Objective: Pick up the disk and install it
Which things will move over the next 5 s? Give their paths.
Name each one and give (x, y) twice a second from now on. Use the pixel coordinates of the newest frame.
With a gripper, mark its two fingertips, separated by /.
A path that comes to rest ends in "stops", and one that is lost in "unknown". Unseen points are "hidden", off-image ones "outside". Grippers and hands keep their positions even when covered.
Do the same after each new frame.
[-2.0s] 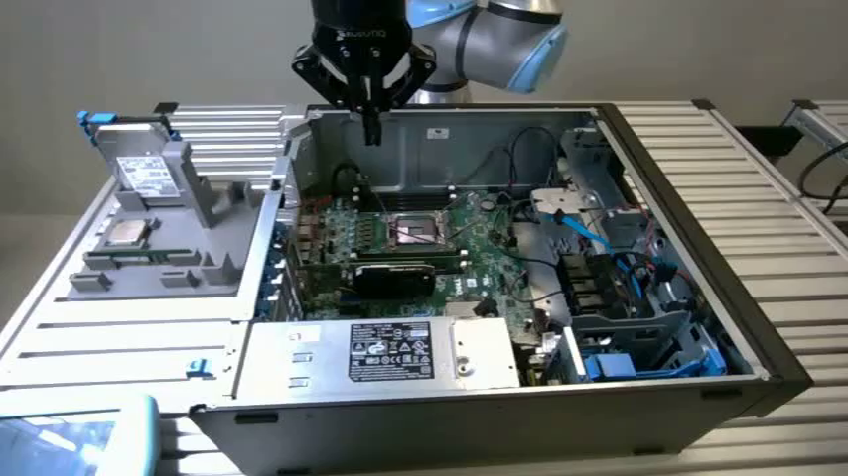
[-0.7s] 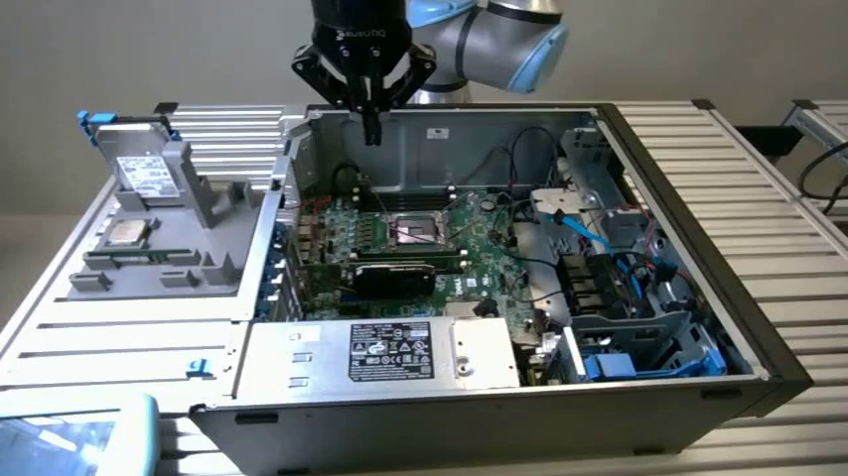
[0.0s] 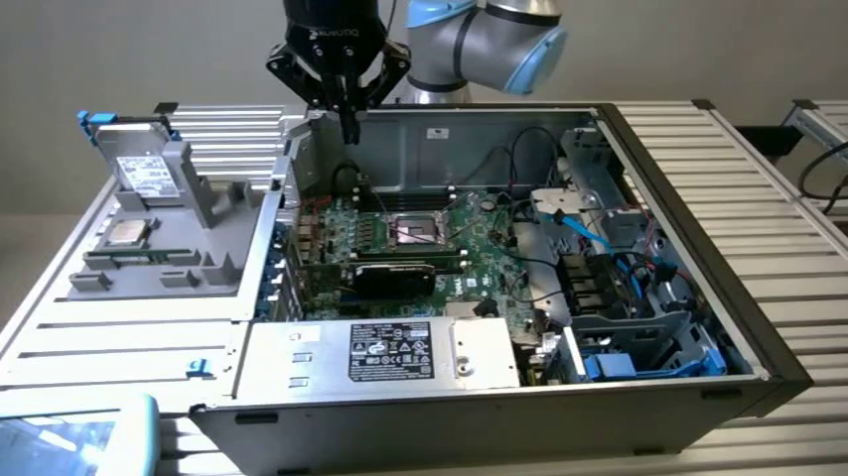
gripper: (353, 139)/(352, 139) (331, 138)/(331, 138) (310, 136)/(310, 136) (289, 135)/(288, 135) (278, 130)/(278, 130) (272, 124)/(272, 124) (263, 119)/(262, 119) (251, 119)/(250, 119) (234, 117)/(233, 117) (231, 115)/(231, 115) (221, 113)/(221, 113)

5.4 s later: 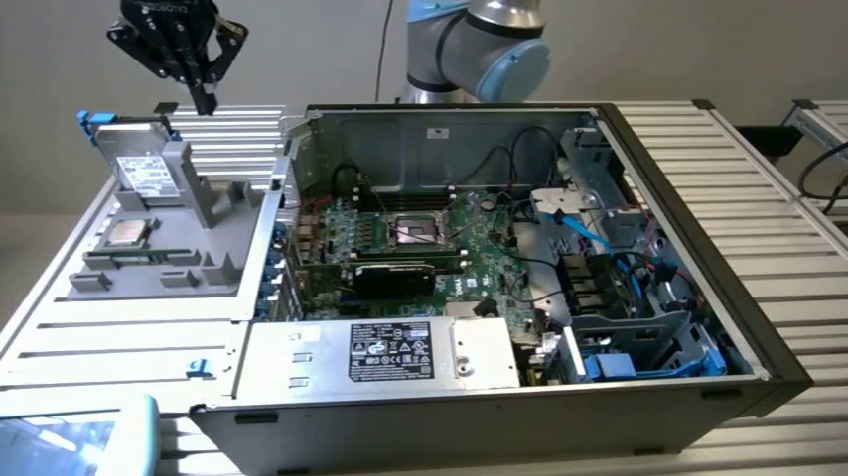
gripper: (210, 110)/(209, 110) (196, 106)/(195, 106) (183, 99)/(182, 99) (174, 94)/(174, 94) (167, 89)/(166, 89) (155, 86)/(155, 86) (140, 85)/(140, 85) (128, 84)/(127, 84) (119, 83)/(118, 83) stops

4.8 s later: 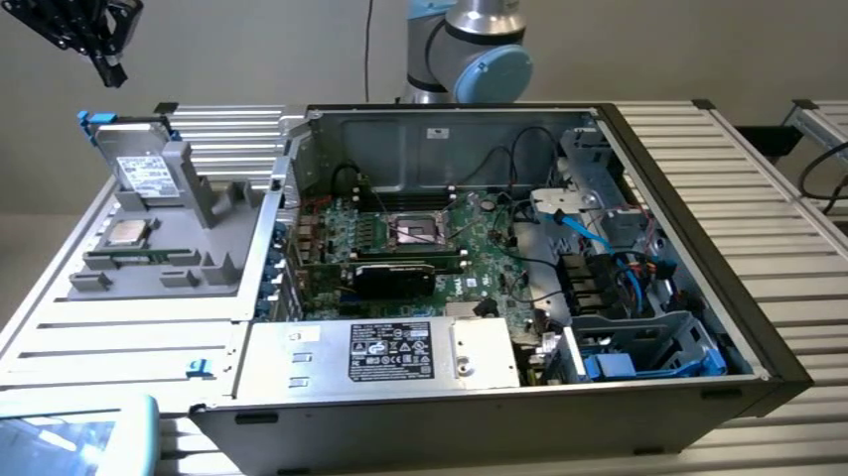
gripper: (118, 83)/(118, 83) (118, 83)/(118, 83) (119, 82)/(118, 82) (110, 79)/(110, 79) (100, 78)/(99, 78) (89, 77)/(89, 77) (82, 74)/(82, 74) stops

